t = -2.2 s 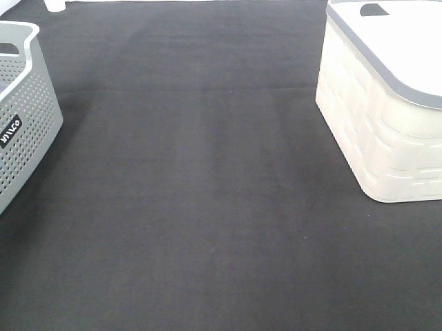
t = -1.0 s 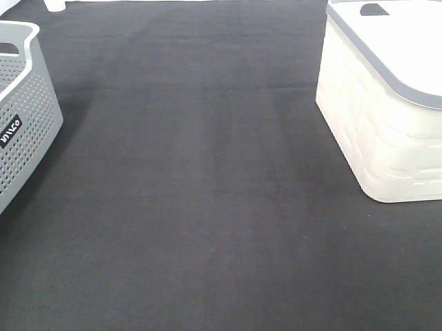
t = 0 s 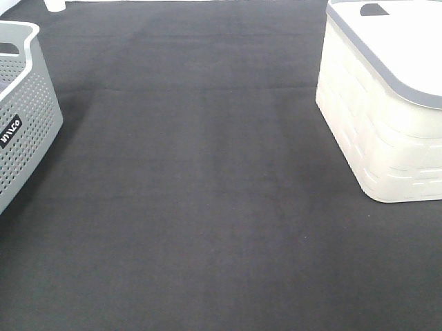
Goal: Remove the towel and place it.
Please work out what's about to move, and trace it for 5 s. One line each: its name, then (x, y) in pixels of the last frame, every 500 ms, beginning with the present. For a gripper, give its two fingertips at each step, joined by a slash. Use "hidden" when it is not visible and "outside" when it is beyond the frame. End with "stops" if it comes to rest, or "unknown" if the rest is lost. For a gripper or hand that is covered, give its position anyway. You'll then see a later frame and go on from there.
grey-purple towel: (2, 88) (2, 88) (2, 88) (2, 87) (3, 83) (14, 62) (24, 40) (101, 45) (176, 61) (222, 75) (258, 86)
right gripper: outside outside outside outside outside outside outside (301, 135)/(323, 93) (284, 98)/(302, 63) (268, 69)/(285, 41) (259, 57)/(276, 34)

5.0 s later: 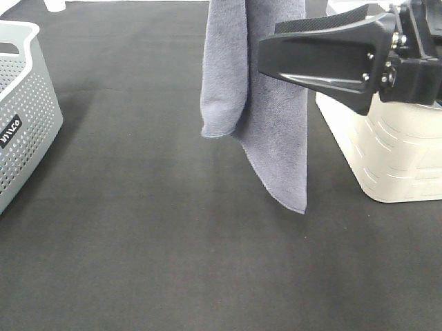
grey-purple towel: (258, 86) (247, 82) (244, 80) (236, 81) (238, 89) (247, 93) (253, 91) (240, 84) (209, 58) (199, 42) (211, 47)
right gripper: (259, 57)/(276, 34) (227, 65)/(248, 45) (188, 81)/(208, 66) (179, 103)/(198, 88) (194, 127)/(204, 117) (241, 117)/(242, 110) (318, 81)/(315, 74) (336, 34)/(331, 29) outside outside (286, 6)/(282, 4)

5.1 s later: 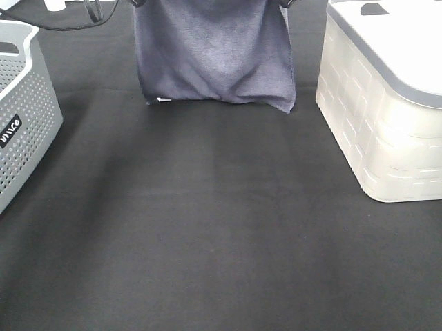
grey-purple towel: (215, 50) (206, 41) (213, 42) (213, 77) (213, 105) (212, 110) (208, 127) (210, 147) (208, 163) (204, 178) (203, 188)
left gripper: (139, 6)/(136, 4) outside (139, 34)/(135, 32) (126, 83)/(122, 80) (116, 126)/(112, 122) (112, 138)/(108, 134) (104, 166)/(99, 162) (106, 190)/(101, 186) (94, 214)/(89, 210) (81, 238)/(76, 233) (70, 246)/(66, 241)
right gripper: (286, 6)/(282, 4) outside (283, 33)/(279, 30) (288, 80)/(288, 77) (294, 121)/(297, 118) (297, 127)/(301, 125) (299, 146)/(303, 144) (317, 191)/(321, 188) (318, 213)/(322, 210) (318, 234)/(322, 230) (313, 248)/(327, 242)

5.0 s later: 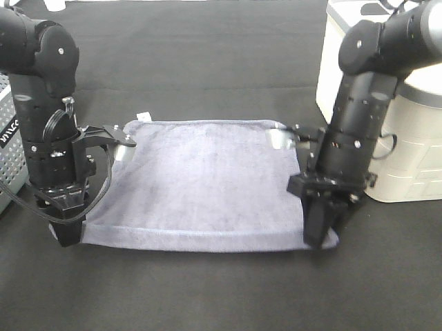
grey-purple towel: (203, 188) (209, 201) stops
left gripper: (70, 246)/(66, 241) (74, 252)/(55, 234) (85, 250)/(53, 236) (121, 255)/(94, 236) (115, 271)/(90, 252) (102, 301)/(77, 281) (96, 311)/(68, 289) (86, 298)/(55, 277) (64, 224)/(21, 210) outside outside
right gripper: (313, 248)/(327, 242) (312, 266)/(348, 258) (309, 221)/(352, 219) (351, 127)/(404, 130) (395, 85)/(441, 93) (394, 86)/(441, 94) (394, 86)/(441, 94) (408, 79)/(441, 87) (427, 51)/(441, 59) outside outside

